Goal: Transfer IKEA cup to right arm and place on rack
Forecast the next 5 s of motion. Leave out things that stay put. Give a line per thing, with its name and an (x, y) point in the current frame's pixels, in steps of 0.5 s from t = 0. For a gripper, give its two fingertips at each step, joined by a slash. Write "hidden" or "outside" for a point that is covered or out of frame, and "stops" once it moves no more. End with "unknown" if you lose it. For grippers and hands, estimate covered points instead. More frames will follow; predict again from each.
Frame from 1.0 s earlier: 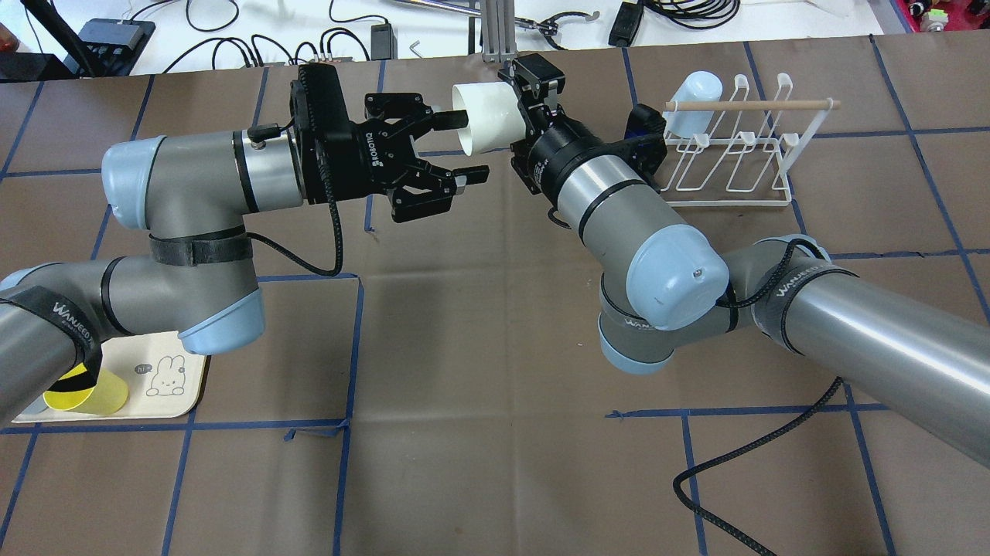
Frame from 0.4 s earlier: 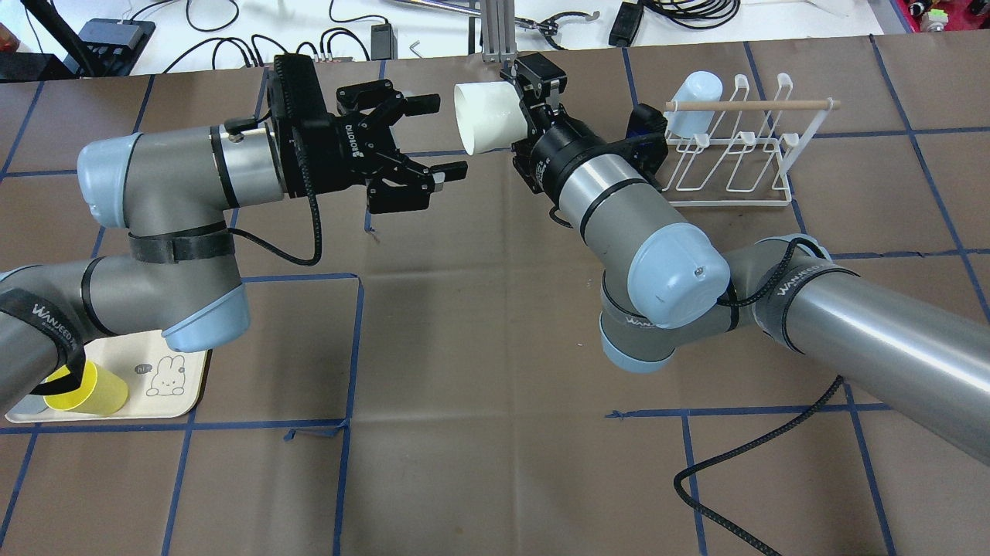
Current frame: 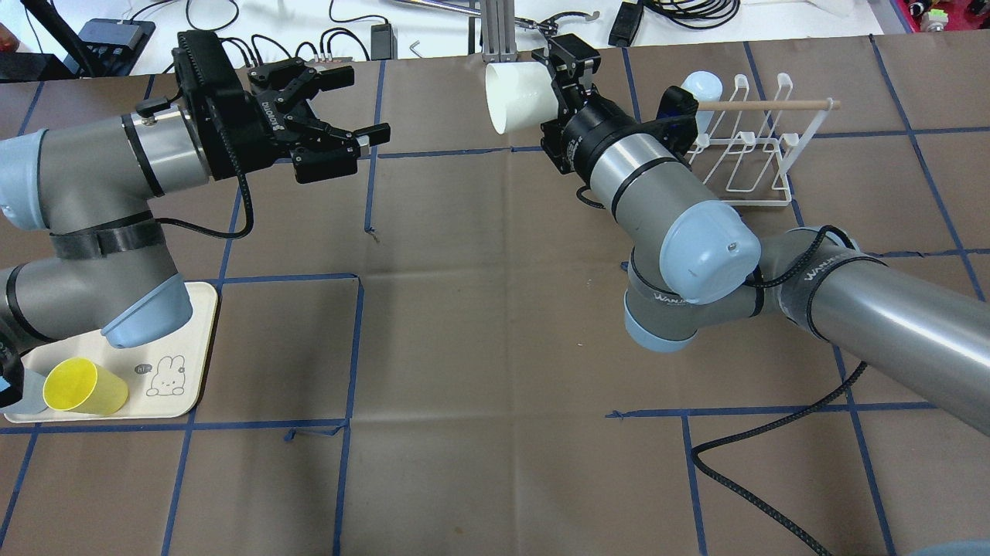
white cup: (521, 96) (594, 86) (667, 76) (731, 64) (777, 46) (796, 45) (803, 52) (796, 63) (791, 69) (782, 93) (780, 99)
robot's left gripper: (356, 77)/(390, 128) (275, 62)/(324, 86) (242, 93)/(298, 93) (245, 130)/(313, 128) (212, 156)/(289, 154) (223, 180)/(297, 177) (232, 178)/(307, 172) (235, 179)/(310, 172) (235, 179)/(310, 173) (235, 179)/(310, 176) (244, 181)/(318, 177)
robot's right gripper: (539, 51)/(536, 94) (593, 24)/(598, 64) (657, 13)/(681, 37) (735, 17)/(770, 28) outside outside (790, 10)/(826, 10) (780, 25)/(816, 24) (773, 36)/(810, 36) (769, 34)/(825, 34) outside

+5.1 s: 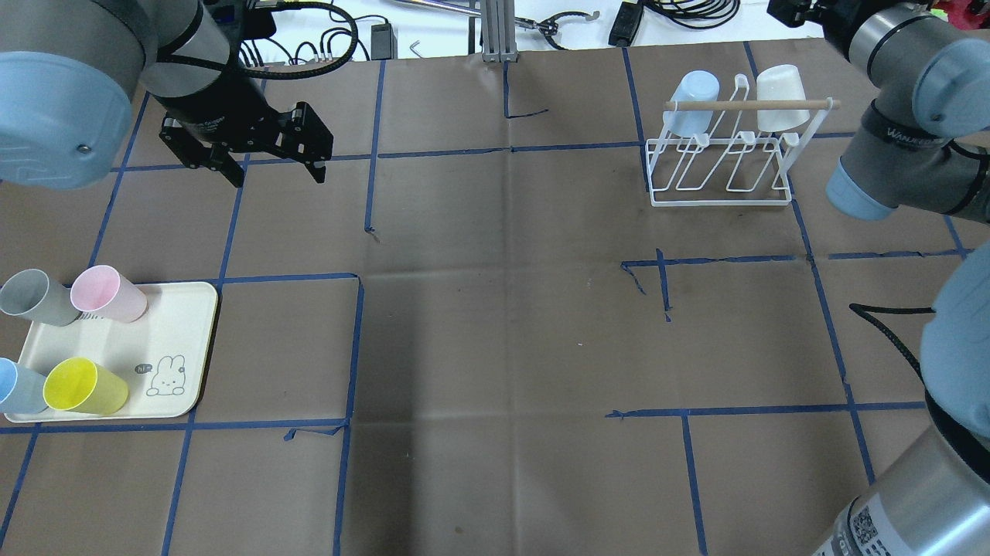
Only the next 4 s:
robot's right gripper: outside outside (720, 57)/(794, 60) (701, 185)/(777, 190) (683, 227)/(763, 227) (683, 235)/(766, 229) stops

